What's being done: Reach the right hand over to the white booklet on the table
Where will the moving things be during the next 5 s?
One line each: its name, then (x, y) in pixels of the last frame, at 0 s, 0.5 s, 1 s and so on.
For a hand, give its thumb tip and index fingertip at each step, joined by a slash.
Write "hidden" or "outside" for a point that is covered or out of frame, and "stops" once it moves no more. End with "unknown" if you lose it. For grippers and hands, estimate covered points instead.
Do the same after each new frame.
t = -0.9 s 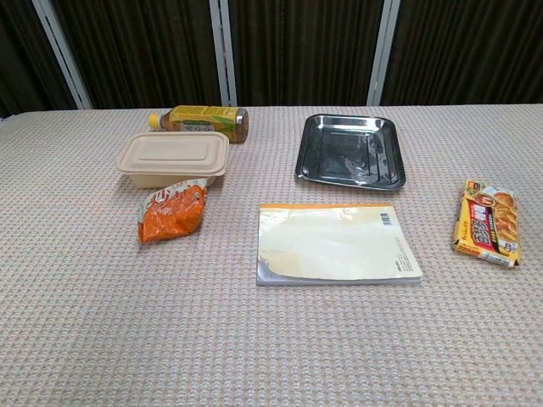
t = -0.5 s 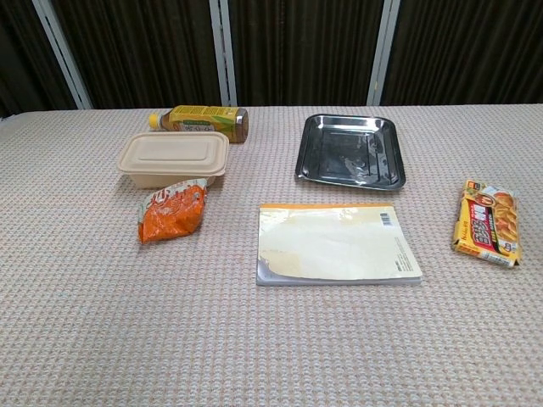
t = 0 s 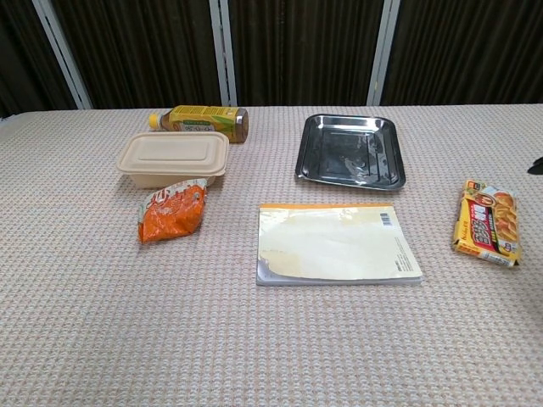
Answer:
black stapler: hidden hidden hidden hidden hidden hidden hidden hidden (538, 227) (498, 216) (400, 229)
right robot hand: (541, 229)/(529, 171) (541, 239)/(529, 184) outside outside outside outside outside outside (541, 242)/(531, 222) (494, 229)/(481, 209) (389, 240)/(378, 221)

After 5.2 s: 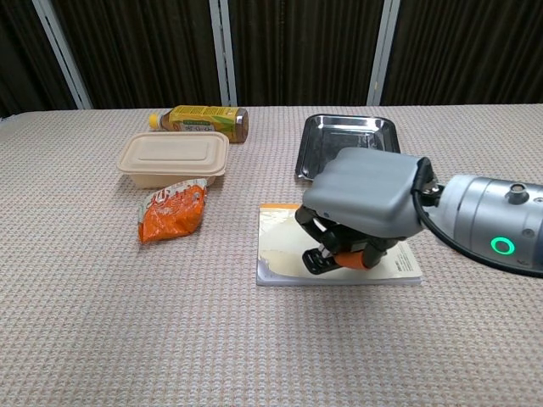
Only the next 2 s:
black stapler: (346, 248) (323, 233) (323, 233) (326, 239) (327, 240)
right robot hand: (336, 259)/(326, 241) (315, 242)/(305, 226) (314, 237)/(294, 217) (334, 228)/(283, 186) (357, 215)/(289, 153)

